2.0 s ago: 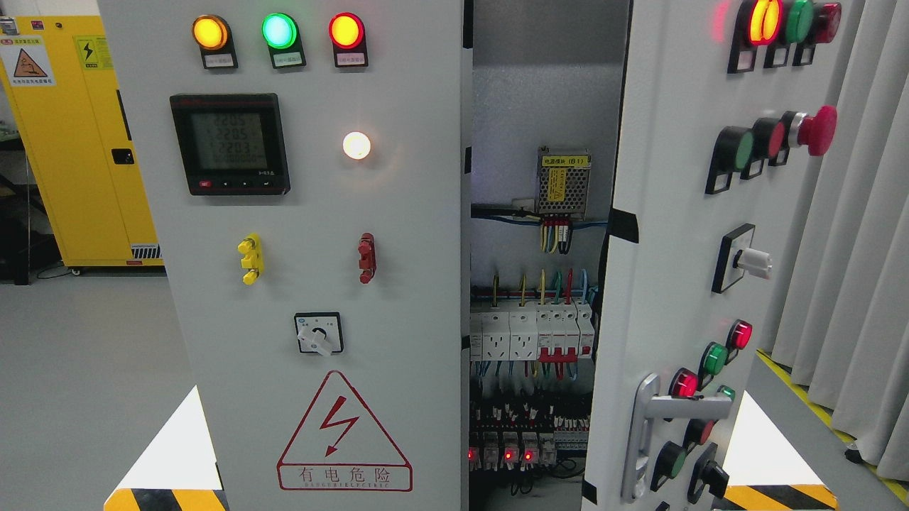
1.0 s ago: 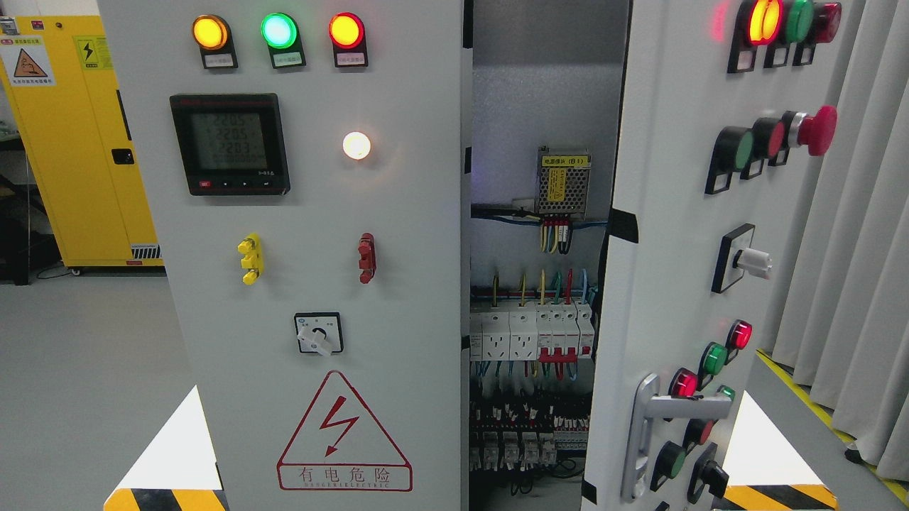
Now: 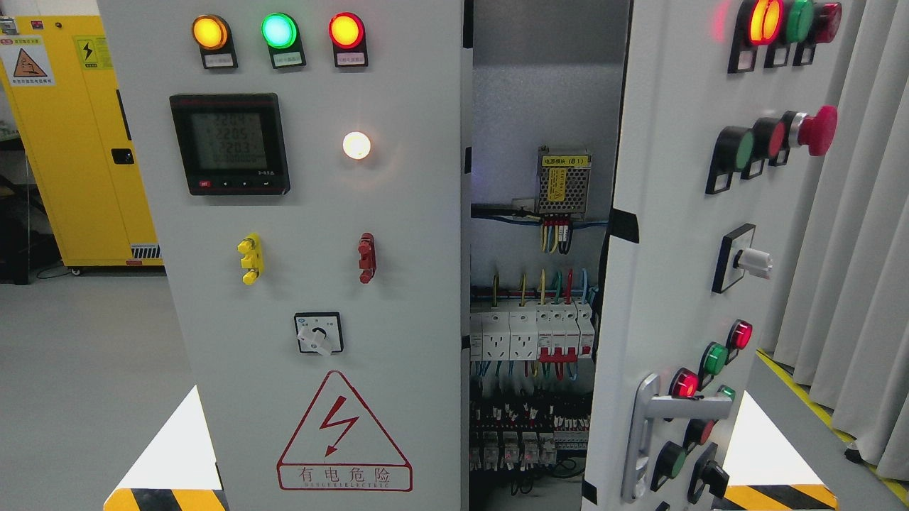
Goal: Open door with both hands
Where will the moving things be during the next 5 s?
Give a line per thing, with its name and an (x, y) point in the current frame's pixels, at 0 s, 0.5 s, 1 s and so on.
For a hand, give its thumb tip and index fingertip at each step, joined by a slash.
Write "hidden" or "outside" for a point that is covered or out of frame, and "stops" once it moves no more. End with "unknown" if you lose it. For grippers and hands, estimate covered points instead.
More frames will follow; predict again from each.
grey cabinet door with push buttons and handle: (703, 248) (703, 248) (703, 248) (703, 248) (703, 248) (703, 248) (703, 248) (703, 248) (719, 250) (760, 253) (801, 255)
left robot hand: outside outside outside (372, 470)/(447, 433) (416, 369)/(493, 340) (469, 292)/(552, 273) (515, 233)/(598, 225) (554, 195)/(629, 199) (600, 199)/(676, 206) (649, 207)/(732, 214) (698, 214)/(788, 223)

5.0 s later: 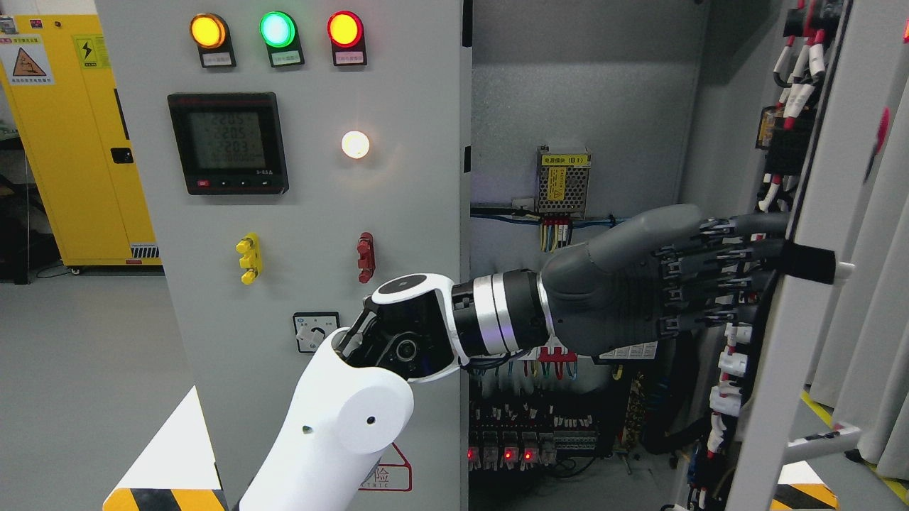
grey cabinet door with push buttons and handle: (801, 255) (824, 268) (828, 273) stops
left robot hand: (699, 214)/(788, 223) (758, 227)/(851, 231) (832, 237)/(908, 236) (894, 234)/(908, 237) (908, 248)/(908, 250) (865, 282)/(890, 275) (735, 366)/(786, 341) (639, 443)/(673, 406) outside outside outside

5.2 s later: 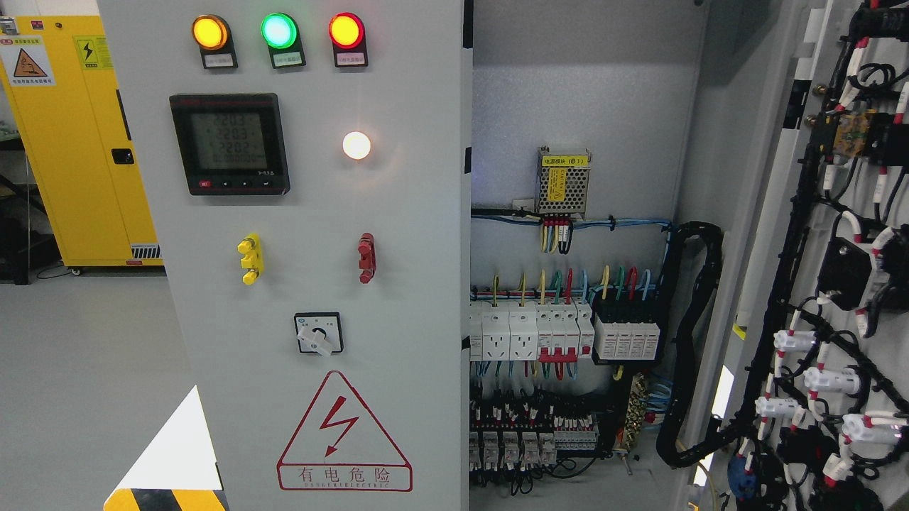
right robot hand: outside outside outside outside outside outside outside (503, 492)/(523, 432) (487, 430)/(508, 345) (478, 379)/(497, 304) (480, 350)/(498, 286)

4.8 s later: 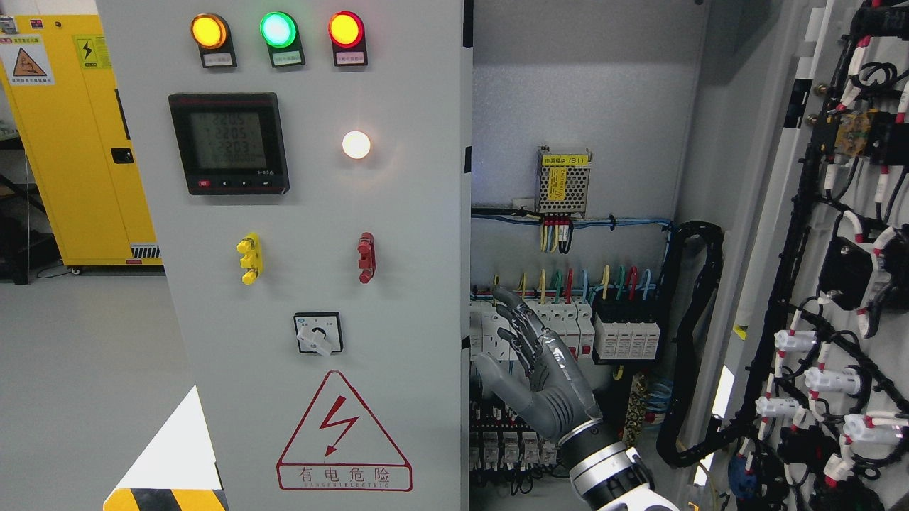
right robot hand: (477, 356)/(497, 290) (484, 339)/(499, 281) (484, 325)/(493, 273) (477, 317)/(478, 269) (467, 312)/(466, 266) (466, 308)/(461, 264) (471, 305)/(460, 263) (474, 303)/(458, 263) (474, 303)/(456, 263) (473, 304)/(454, 264) (469, 312)/(450, 270)

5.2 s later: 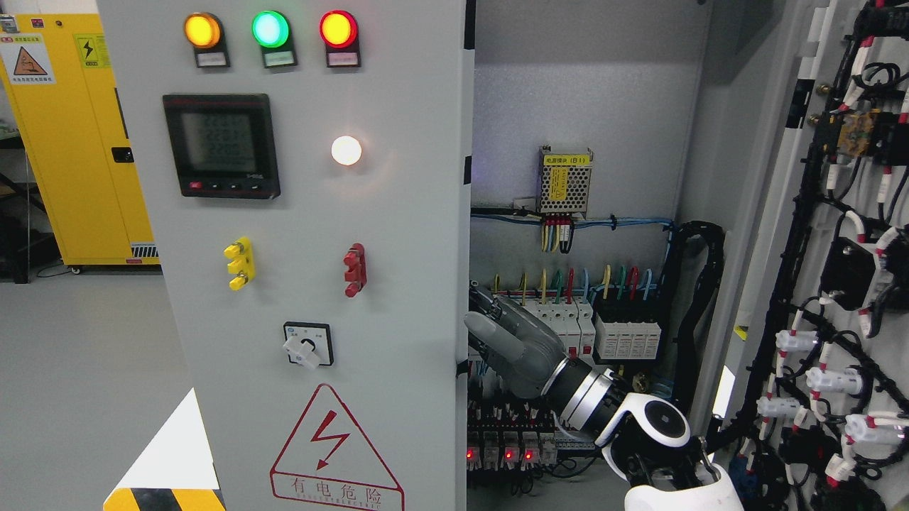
grey cabinet door with meter and warning sign: (303, 247) (233, 253) (88, 277) stops
right robot hand: (467, 317)/(449, 273) (482, 306)/(445, 260) (491, 309)/(449, 258) (433, 375)/(387, 315) (371, 446)/(320, 384) (315, 510)/(260, 454) outside outside outside outside outside

